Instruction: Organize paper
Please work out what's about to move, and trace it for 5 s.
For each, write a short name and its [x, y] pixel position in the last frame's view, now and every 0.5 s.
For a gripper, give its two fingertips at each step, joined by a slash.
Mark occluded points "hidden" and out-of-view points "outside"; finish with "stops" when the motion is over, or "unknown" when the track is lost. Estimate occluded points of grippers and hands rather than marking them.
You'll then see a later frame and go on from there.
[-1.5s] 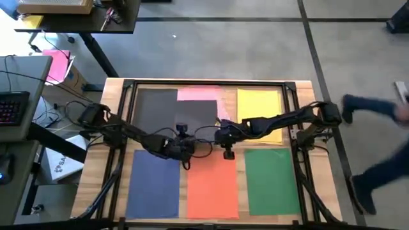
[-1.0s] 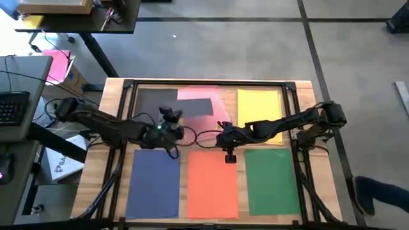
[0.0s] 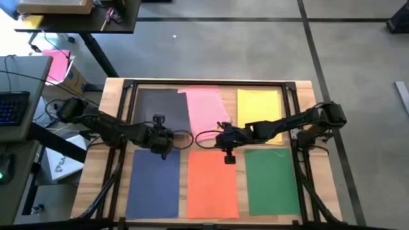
black paper sheet: [166, 115] [161, 114] [157, 113] [155, 112] [155, 112] [157, 112] stops
left gripper: [164, 134]/[166, 135] [158, 132]/[160, 133] [152, 131]/[154, 132] [148, 130]/[150, 131] [147, 130]/[149, 132] [149, 130]/[151, 131] [150, 129]/[152, 130] [152, 128]/[154, 129] [153, 127]/[155, 128] [154, 126]/[156, 127] [155, 124]/[156, 126]

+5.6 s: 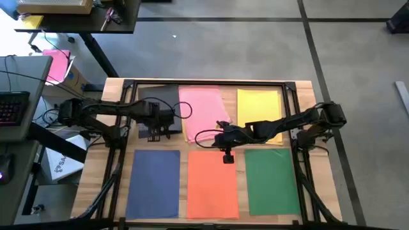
black paper sheet: [160, 111] [157, 112] [155, 113] [153, 115] stops
left gripper: [155, 121]/[157, 125] [158, 121]/[159, 125] [161, 121]/[161, 125] [163, 122]/[163, 126] [162, 126]/[162, 130] [167, 122]/[167, 127] [175, 127]/[175, 135] [179, 129]/[179, 140] [181, 130]/[180, 141] [183, 129]/[183, 139] [182, 129]/[182, 134]
right gripper: [217, 121]/[219, 123] [217, 121]/[219, 123] [217, 121]/[219, 123] [217, 121]/[219, 123] [217, 121]/[219, 123] [216, 118]/[219, 119] [212, 119]/[213, 121] [210, 124]/[210, 132] [210, 127]/[208, 139] stops

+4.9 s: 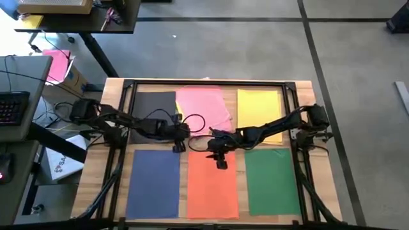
pink paper stack: [204, 112] [203, 112] [201, 111] [202, 112] [203, 115] [203, 116] [204, 116] [205, 119] stops
yellow paper sheet: [201, 115] [199, 115] [197, 115] [198, 117] [199, 120] [199, 121] [199, 124] [200, 139] [207, 165] stops
left gripper: [183, 128]/[183, 135] [181, 130]/[181, 132] [181, 128]/[181, 131] [183, 133]/[183, 136] [192, 140]/[191, 145] [198, 142]/[197, 145] [203, 138]/[203, 141] [200, 139]/[199, 144] [199, 158]/[196, 164] [204, 149]/[202, 157] [204, 150]/[201, 158]
right gripper: [210, 128]/[208, 140] [210, 125]/[210, 132] [213, 122]/[213, 127] [214, 120]/[213, 125] [215, 118]/[214, 125] [216, 127]/[215, 131] [215, 132]/[215, 135] [219, 141]/[219, 145] [223, 155]/[225, 162] [224, 171]/[227, 177] [225, 174]/[228, 177]

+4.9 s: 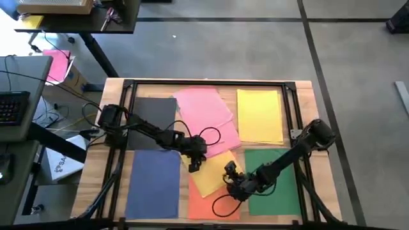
yellow paper sheet: [209, 167] [207, 164] [205, 162] [214, 153] [243, 124] [252, 116] [254, 114] [256, 112] [258, 114] stops
left gripper: [203, 150]/[201, 158] [205, 149]/[203, 156] [207, 148]/[206, 153] [207, 143]/[207, 145] [205, 144]/[204, 146] [204, 146]/[203, 148] stops
right gripper: [226, 175]/[228, 178] [223, 171]/[226, 174] [221, 168]/[223, 170] [232, 153]/[234, 156] [257, 115]/[259, 118] [259, 126]/[260, 128] [261, 125]/[262, 127] [263, 123]/[264, 126] [267, 125]/[268, 128] [265, 128]/[266, 131] [263, 130]/[264, 132]

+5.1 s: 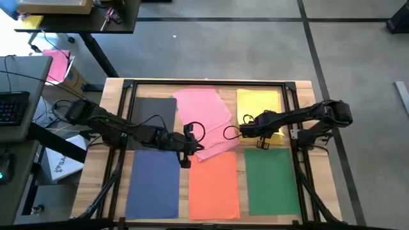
pink paper stack: [206, 123] [206, 123] [206, 123] [206, 123] [207, 123] [210, 123] [209, 121] [208, 118] [202, 117] stops
left gripper: [204, 147]/[204, 149] [204, 147]/[204, 149] [204, 147]/[204, 149] [202, 143]/[201, 145] [190, 126]/[190, 129] [186, 111]/[185, 114] [191, 112]/[190, 114] [195, 117]/[193, 120] [194, 120]/[193, 123] [195, 122]/[194, 125] [198, 123]/[197, 126]
right gripper: [263, 130]/[264, 132] [261, 131]/[262, 135] [260, 130]/[261, 138] [257, 128]/[258, 137] [238, 123]/[239, 132] [229, 125]/[232, 136] [224, 122]/[226, 131] [221, 119]/[223, 126] [222, 118]/[224, 126] [224, 114]/[227, 122] [228, 108]/[231, 116]

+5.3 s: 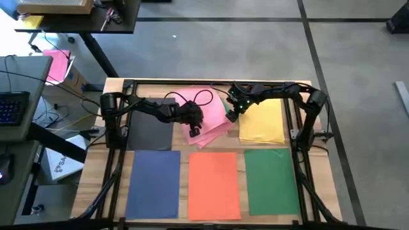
pink paper stack: [203, 116] [204, 116] [202, 117] [202, 117] [202, 117] [202, 117] [200, 118] [202, 124] [204, 131] [205, 134] [205, 134]
green paper sheet: [208, 116] [209, 116] [208, 117] [208, 117] [208, 117] [208, 117] [206, 118] [216, 135] [228, 156] [248, 171] [263, 178]
left gripper: [200, 124]/[199, 127] [201, 124]/[199, 127] [198, 127]/[197, 129] [198, 127]/[197, 130] [198, 127]/[197, 130] [198, 127]/[197, 130] [197, 128]/[196, 131] [198, 127]/[197, 129] [199, 125]/[198, 127] [206, 135]/[205, 138] [213, 147]/[212, 149]
right gripper: [230, 104]/[234, 112] [230, 105]/[234, 113] [233, 104]/[237, 114] [231, 113]/[234, 124] [229, 119]/[232, 130] [230, 120]/[232, 127] [230, 117]/[232, 121] [236, 131]/[238, 134] [243, 148]/[245, 151] [260, 169]/[262, 172] [273, 183]/[275, 185]

